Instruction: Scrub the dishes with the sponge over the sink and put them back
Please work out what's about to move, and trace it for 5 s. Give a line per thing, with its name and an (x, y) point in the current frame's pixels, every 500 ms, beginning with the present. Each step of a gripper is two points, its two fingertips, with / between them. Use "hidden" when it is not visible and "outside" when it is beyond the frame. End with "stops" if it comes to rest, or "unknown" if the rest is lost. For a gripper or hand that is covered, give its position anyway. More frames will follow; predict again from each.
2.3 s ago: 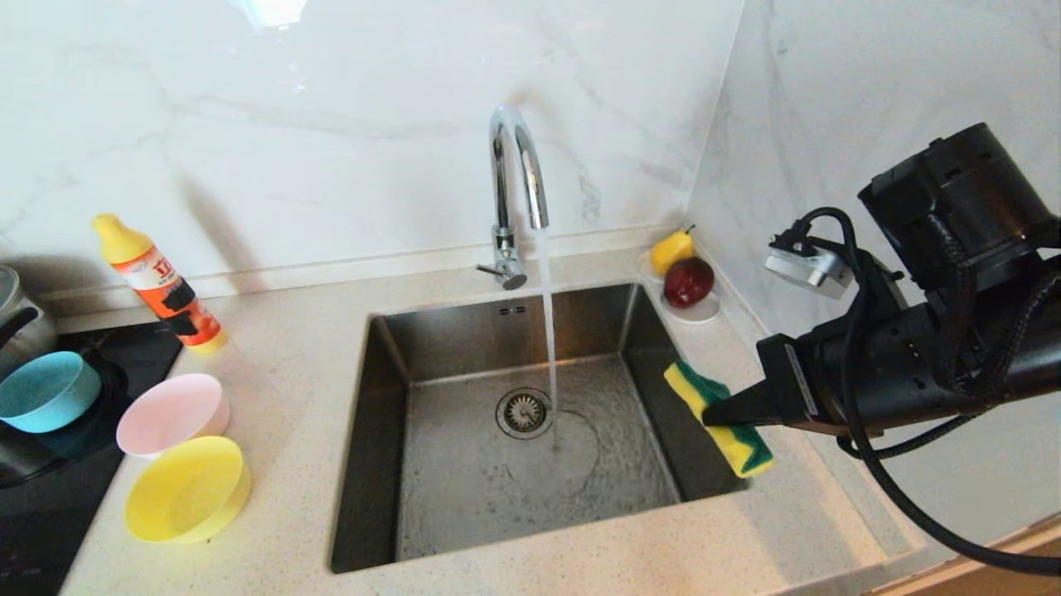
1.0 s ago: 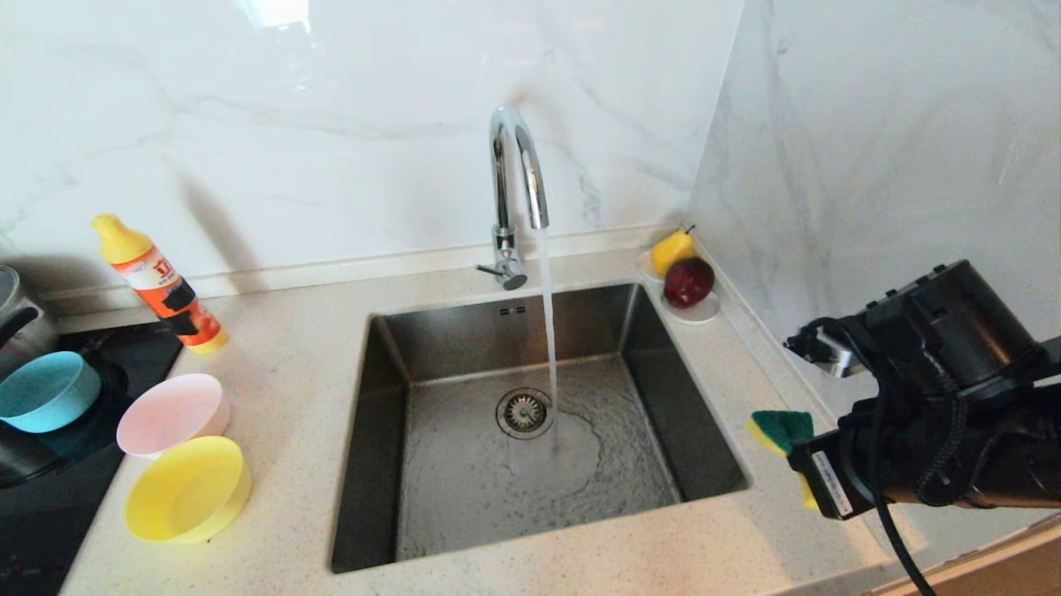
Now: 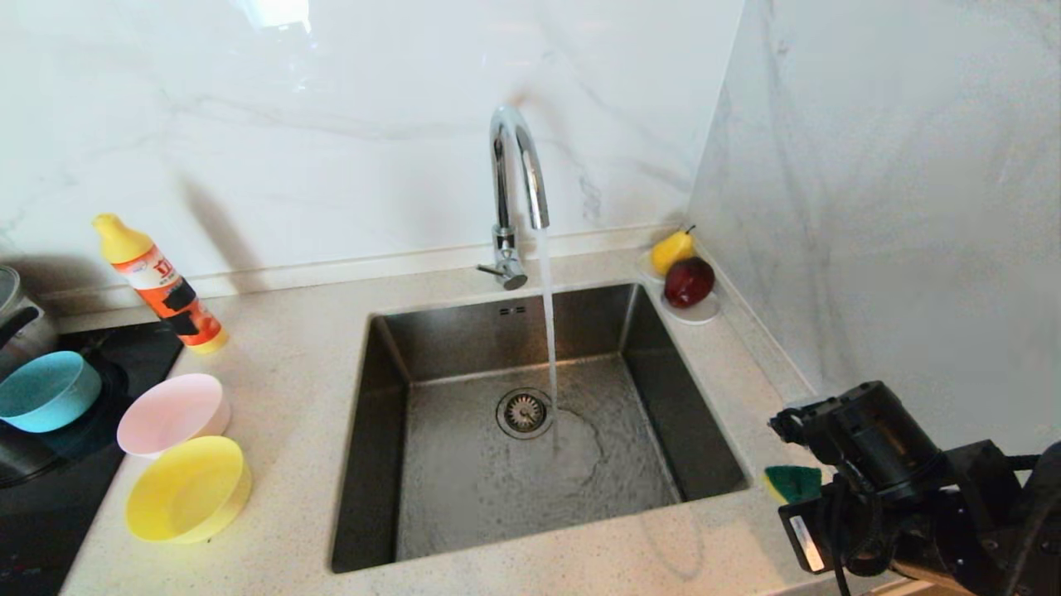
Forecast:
yellow and green sponge: (804, 505) (799, 493) (794, 481) (790, 472) (787, 468) (786, 466) (786, 465) (785, 461) (784, 458) (783, 453) (787, 442)
robot's right gripper: (798, 517)/(800, 516) (787, 513)/(788, 513) (780, 502)/(782, 501) (781, 475)/(782, 475) (775, 473)/(776, 473) (761, 477)/(778, 474) (741, 483)/(797, 475) (730, 475)/(801, 465) (724, 472)/(803, 464) (720, 464)/(801, 461) (718, 450)/(801, 450)

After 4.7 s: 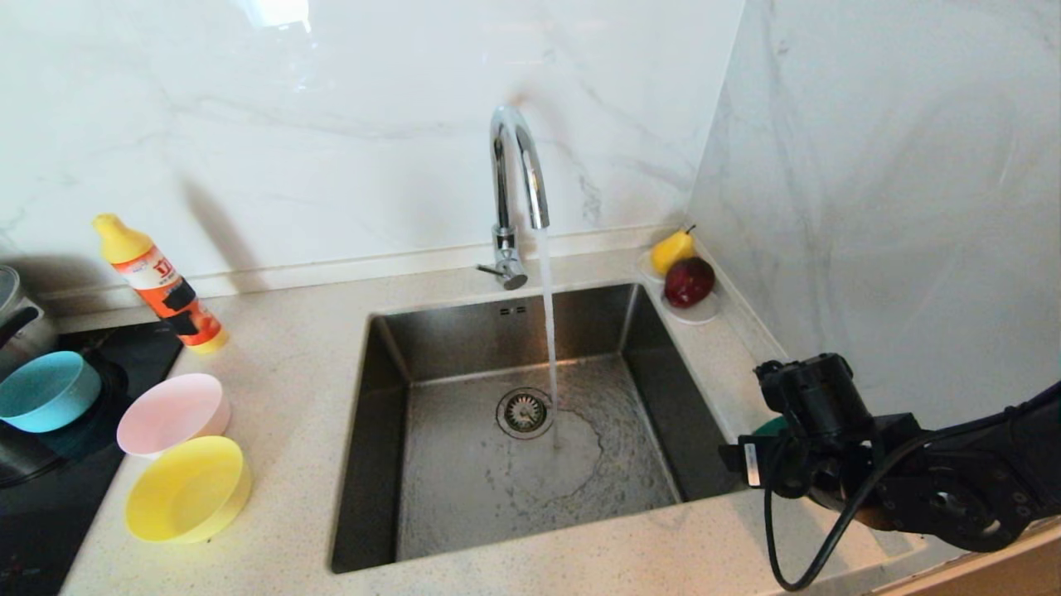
yellow and green sponge: (782, 450) (790, 435) (778, 435) (719, 460) (661, 485) stops
robot's right gripper: (719, 456)/(801, 456) (720, 440)/(804, 441) (722, 446)/(806, 448) (725, 441)/(810, 444) (721, 435)/(797, 435) (717, 444)/(720, 443) (752, 482)/(753, 480) (869, 554)/(870, 551) outside outside outside

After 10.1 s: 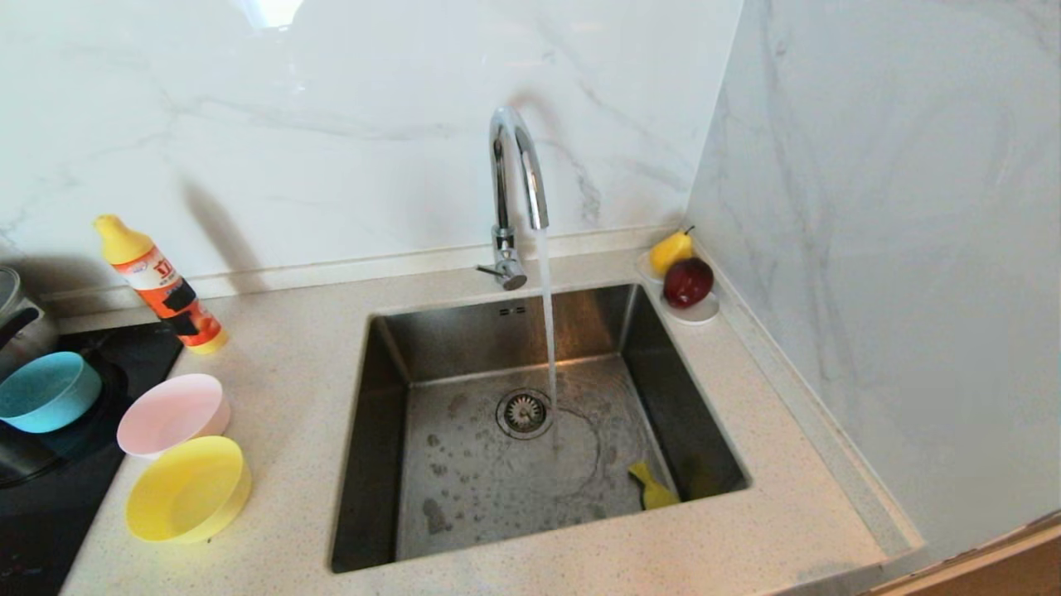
robot's left gripper: outside outside (310, 252)/(311, 252) (437, 308)/(437, 307) (464, 308)/(465, 307) (472, 303)/(472, 303) (479, 283)/(479, 282) (483, 268)/(484, 268) (487, 270)/(487, 270) (484, 262)/(484, 261) (473, 261)/(473, 260)

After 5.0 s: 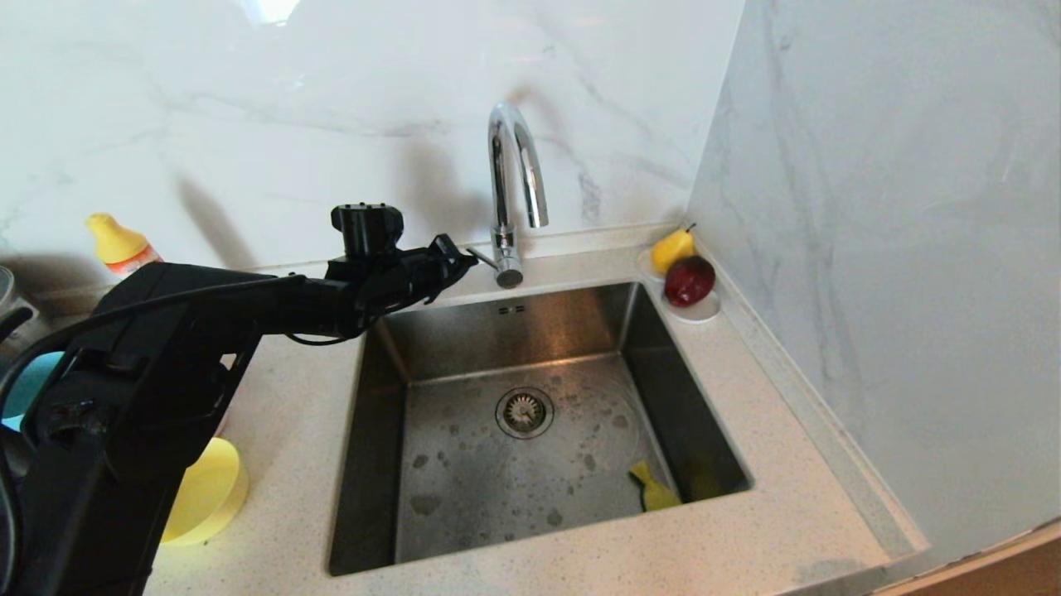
robot's left gripper: (473, 261)/(473, 260) (468, 260)/(469, 259) (400, 220)/(400, 220) (149, 197)/(151, 196) (46, 300)/(48, 300) (53, 385)/(73, 376) (47, 454)/(114, 409) (77, 485)/(149, 423) (75, 496)/(150, 429) (94, 503)/(164, 434) (101, 501)/(170, 432)

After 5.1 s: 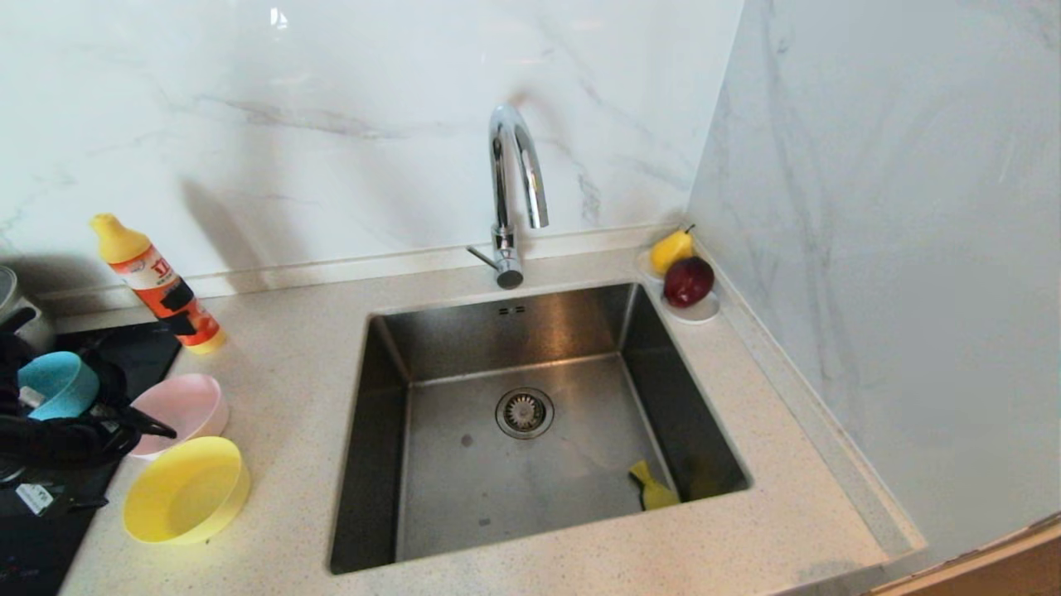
pink bowl: (172, 416) (171, 416) (154, 413) (126, 395) (125, 410) (142, 456) (151, 481) (157, 487) (167, 494) stops
robot's left gripper: (102, 502)/(170, 433) (119, 484)/(155, 447) (112, 446)/(113, 445) (84, 426)/(84, 425) (72, 430)/(73, 429) (89, 495)/(90, 494) (97, 510)/(99, 509) (106, 518)/(107, 517) (98, 525)/(118, 509) (53, 506)/(116, 453) (34, 430)/(36, 428)

